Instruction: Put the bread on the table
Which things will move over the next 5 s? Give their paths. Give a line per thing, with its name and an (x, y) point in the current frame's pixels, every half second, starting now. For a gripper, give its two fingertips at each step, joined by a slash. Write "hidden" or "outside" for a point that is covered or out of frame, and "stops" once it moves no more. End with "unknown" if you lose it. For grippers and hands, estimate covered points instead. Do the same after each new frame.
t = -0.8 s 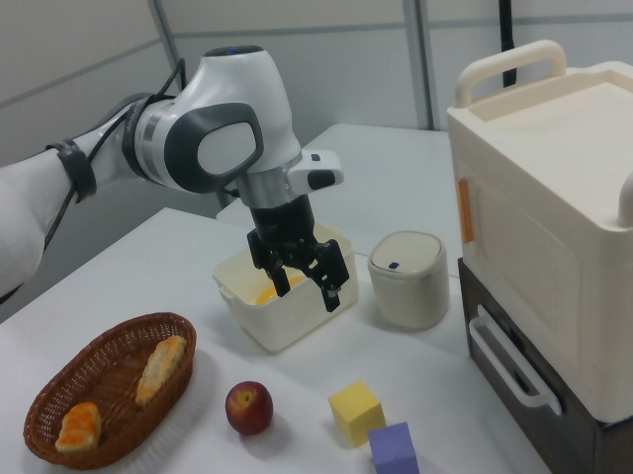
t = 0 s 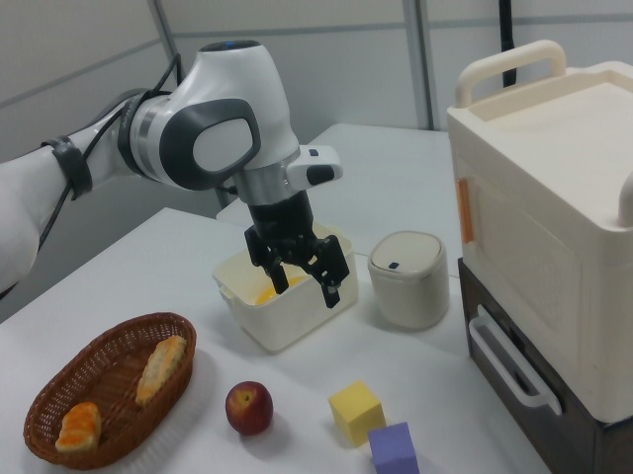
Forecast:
gripper: (333, 303)/(287, 291) (333, 303)/(287, 291) (332, 304)/(286, 292) (323, 312)/(277, 300) (316, 316)/(270, 304) (283, 322)/(236, 313) (191, 338)/(137, 336) (127, 361)/(71, 366) (97, 391)/(42, 396) (104, 404)/(54, 409) (103, 420)/(67, 423)

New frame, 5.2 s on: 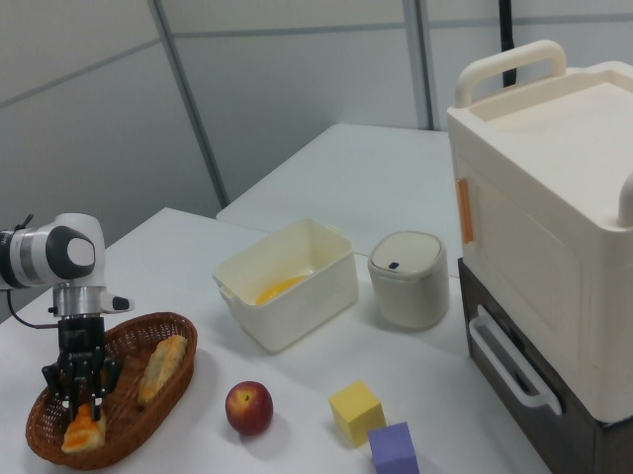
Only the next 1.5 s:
orange-topped bread roll: (85, 428) (83, 399) (166, 399) (275, 408)
yellow cube: (357, 412) (357, 412) (363, 409) (372, 405)
gripper: (96, 422)/(74, 424) (85, 394)/(79, 394) (147, 353)/(141, 353) (265, 357)/(248, 354)

